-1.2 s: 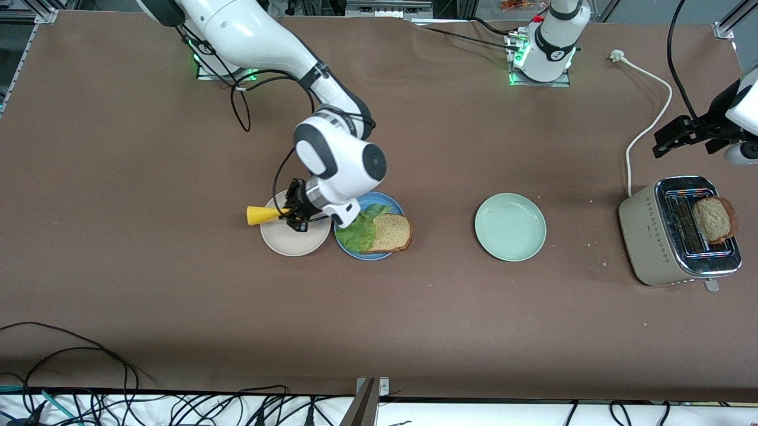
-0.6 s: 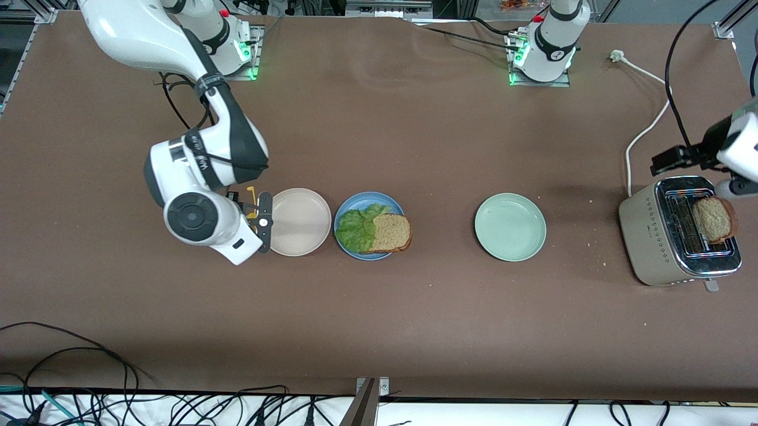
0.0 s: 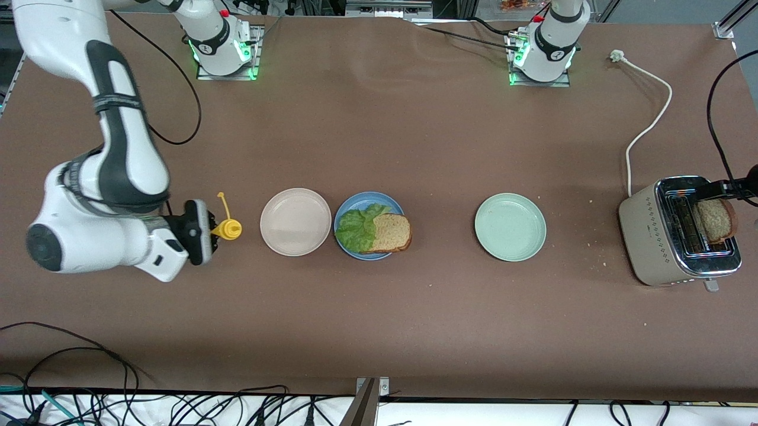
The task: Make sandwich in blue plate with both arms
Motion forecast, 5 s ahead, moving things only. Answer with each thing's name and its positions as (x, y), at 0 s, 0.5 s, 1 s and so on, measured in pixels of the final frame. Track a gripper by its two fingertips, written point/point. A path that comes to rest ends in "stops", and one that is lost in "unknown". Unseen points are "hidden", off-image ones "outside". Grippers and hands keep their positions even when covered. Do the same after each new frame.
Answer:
yellow mustard bottle: (229, 228) (223, 227) (227, 220) (231, 213) stops
bread slice: (712, 220) (712, 220) (712, 220) (712, 220) (722, 220) (728, 218) (720, 216) (654, 227) (499, 222) (398, 216) (365, 216)
robot's left gripper: (693, 197)/(735, 195) (709, 202)/(749, 202) (706, 205)/(739, 205) (716, 204)/(724, 204) (735, 207)/(739, 207) outside (757, 189)/outside (676, 204)/(680, 205) (524, 203)/(526, 204) (405, 205)/(407, 205) (373, 201)/(375, 201)
robot's right gripper: (226, 233)/(225, 228) (227, 229)/(226, 224) (234, 214)/(233, 211) (235, 213)/(233, 207) (228, 224)/(220, 199) (196, 234)/(191, 203) (162, 246)/(162, 214) (128, 237)/(136, 206) (92, 208)/(113, 180) (79, 161)/(120, 152) (58, 130)/(100, 135)

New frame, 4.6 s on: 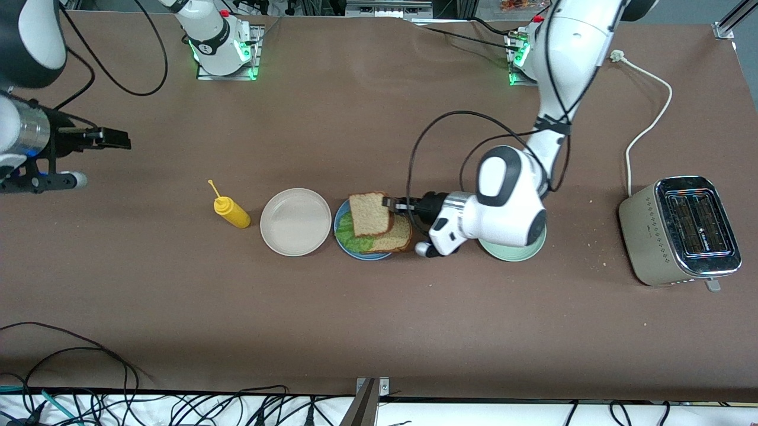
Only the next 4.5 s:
bread slice: (370, 214) (364, 217) (372, 223) (377, 227) stops
robot's left gripper: (383, 200)/(385, 200) (376, 204)/(378, 204) (387, 219)/(395, 220) (406, 233)/(427, 237) (468, 245)/(497, 253) (562, 234)/(598, 244) (632, 163)/(679, 173) (660, 128)/(712, 134) (659, 124)/(711, 124) (660, 124)/(713, 123)
robot's right gripper: (83, 146)/(127, 143) (48, 131)/(90, 137) (50, 132)/(92, 139) (51, 134)/(94, 141) (47, 136)/(90, 143) (42, 142)/(85, 150) (55, 151)/(98, 158) stops

